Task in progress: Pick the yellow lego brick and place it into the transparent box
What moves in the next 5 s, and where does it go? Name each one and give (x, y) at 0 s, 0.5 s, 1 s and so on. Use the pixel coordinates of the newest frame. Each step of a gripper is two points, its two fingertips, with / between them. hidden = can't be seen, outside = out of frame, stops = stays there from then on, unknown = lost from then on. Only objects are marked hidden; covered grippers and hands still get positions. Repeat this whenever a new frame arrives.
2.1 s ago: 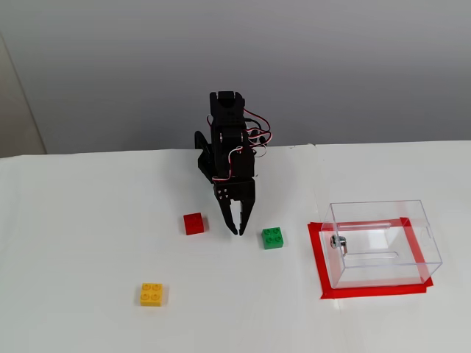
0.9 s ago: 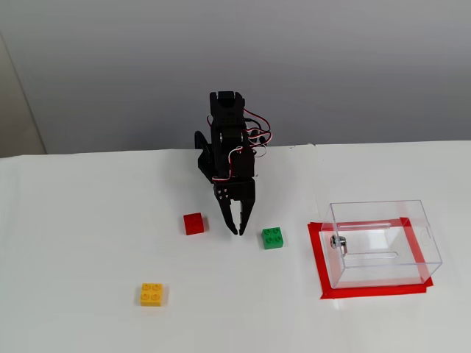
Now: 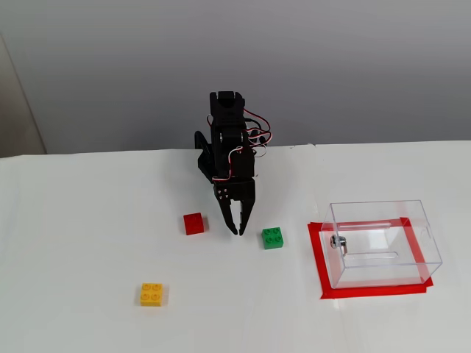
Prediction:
black robot gripper: (236, 235)/(241, 235) (236, 235)/(241, 235) (235, 235)/(240, 235) (235, 235)/(240, 235) (237, 226)/(241, 227) (228, 215)/(232, 216) (198, 216)/(202, 218) (157, 227)/(161, 231) (128, 239)/(145, 250) (139, 246)/(150, 259) (158, 252)/(160, 266)

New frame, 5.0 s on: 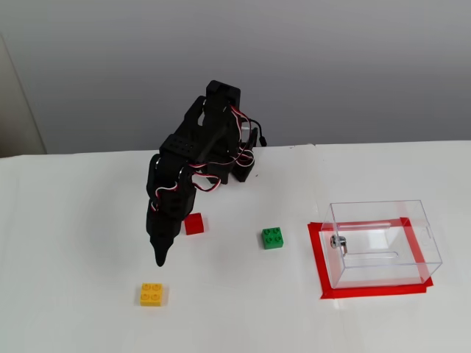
yellow lego brick: (152, 295) (152, 295) (152, 295) (152, 295) (152, 295) (152, 295) (152, 295) (152, 295) (154, 294) (168, 279) (203, 246)
black robot gripper: (158, 252)/(160, 266) (151, 267)/(150, 283) (146, 277)/(143, 296) (144, 281)/(140, 302) (145, 285)/(140, 306) (147, 287)/(143, 310) (148, 290)/(144, 312) (147, 291)/(145, 310) (144, 290)/(145, 308) (154, 277)/(160, 292) (186, 249)/(199, 257)

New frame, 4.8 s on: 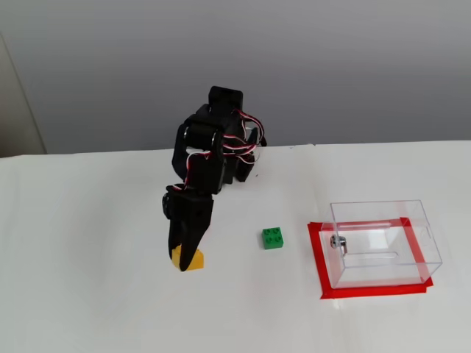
yellow lego brick: (188, 258) (225, 228) (296, 207) (334, 209) (372, 211) (399, 214) (402, 214) (387, 255) (383, 265) stops
black robot gripper: (171, 258)/(183, 271) (207, 235)/(224, 238) (280, 218)/(303, 213) (320, 222)/(344, 213) (361, 225)/(384, 214) (391, 228)/(414, 215) (394, 229)/(417, 215) (385, 233)/(417, 215) (382, 234)/(416, 217) (397, 232)/(412, 223) (355, 227)/(367, 221)

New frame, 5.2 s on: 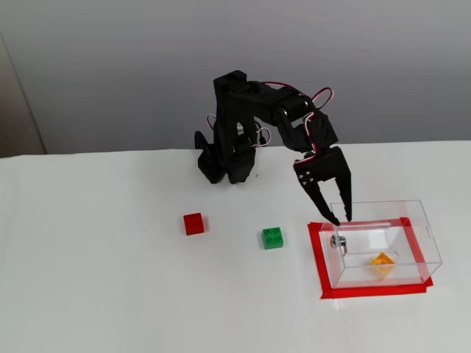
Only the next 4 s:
black robot gripper: (339, 225)/(349, 221) (309, 222)/(317, 219) (279, 218)/(286, 217) (249, 215)/(254, 215) (241, 221)/(246, 222) (237, 227)/(241, 228) (233, 232)/(237, 234) stops

